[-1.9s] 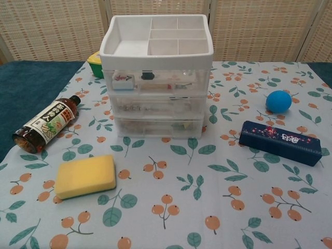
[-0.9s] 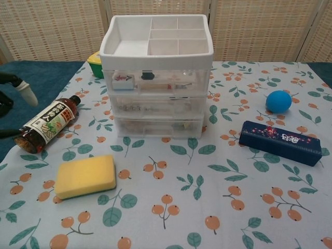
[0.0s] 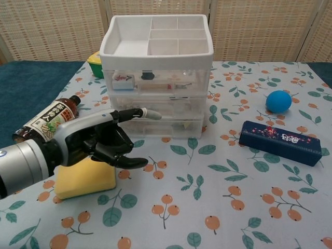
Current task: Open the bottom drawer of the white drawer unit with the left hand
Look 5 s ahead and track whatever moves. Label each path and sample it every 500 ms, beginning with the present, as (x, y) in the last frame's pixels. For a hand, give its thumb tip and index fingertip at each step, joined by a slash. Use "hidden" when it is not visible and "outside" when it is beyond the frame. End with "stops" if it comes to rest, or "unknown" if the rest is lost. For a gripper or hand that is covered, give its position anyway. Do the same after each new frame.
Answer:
left robot hand: (147, 162)/(160, 117) (170, 136)/(175, 117) (172, 125)/(173, 113) (170, 126)/(170, 112) (169, 120)/(168, 109) (172, 116)/(171, 109) (170, 117)/(171, 110) (171, 113)/(172, 108) (173, 109)/(174, 104) (170, 111)/(173, 107) (166, 118)/(171, 113)

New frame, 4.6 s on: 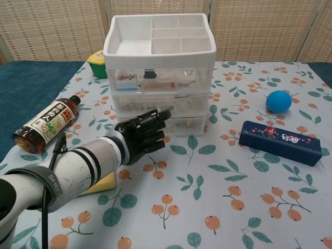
white drawer unit: (160, 72) (159, 73) (159, 73) (159, 74) (159, 74) (159, 74) (159, 74) (159, 74) (160, 74) (161, 76) (164, 78)
clear plastic drawer: (161, 106) (160, 109) (160, 110) (160, 110) (160, 110) (160, 110) (160, 110) (160, 112) (161, 116) (161, 122) (162, 126)
small white ball: hidden (181, 110) (182, 112) (182, 112) (184, 113) (183, 113) (183, 113) (183, 114) (184, 122) (185, 130) (188, 136)
left robot hand: (170, 112)/(173, 107) (165, 120)/(171, 115) (157, 127)/(164, 118) (147, 128)/(158, 112) (140, 119)/(153, 96) (142, 121)/(154, 99) (145, 124)/(156, 102) (148, 128)/(160, 109) (148, 136)/(161, 120) (146, 145)/(160, 128) (145, 149)/(160, 133)

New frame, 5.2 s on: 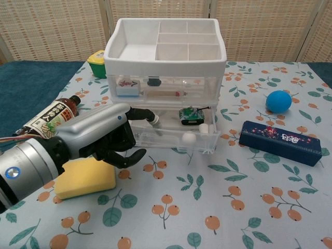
clear plastic drawer: (163, 128) (160, 129) (158, 130) (156, 135) (154, 140) stops
small white ball: (189, 139) (183, 140) (182, 140) (178, 148) (175, 156) stops
left robot hand: (145, 150)/(160, 134) (142, 148)/(159, 129) (141, 151)/(156, 134) (138, 156)/(151, 145) (132, 158)/(147, 145) (127, 143)/(145, 127) (129, 115)/(145, 103) (142, 117)/(158, 108) (156, 132)/(172, 126) (162, 140)/(178, 137) (161, 145)/(179, 146)

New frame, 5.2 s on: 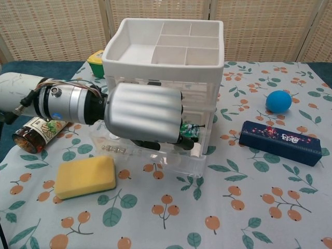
small white ball: (173, 157) (174, 158) (175, 158) (175, 158) (176, 158) (173, 147) (152, 126) (108, 106) (67, 110) (54, 123) (67, 139)
left robot hand: (159, 147)/(178, 149) (162, 150)/(180, 153) (165, 151)/(182, 154) (167, 153)/(183, 154) (168, 153)/(181, 153) (166, 145)/(177, 142) (145, 126)/(155, 118) (102, 109)/(111, 97) (61, 115)/(67, 103) (49, 128)/(54, 115) (56, 139)/(72, 117)

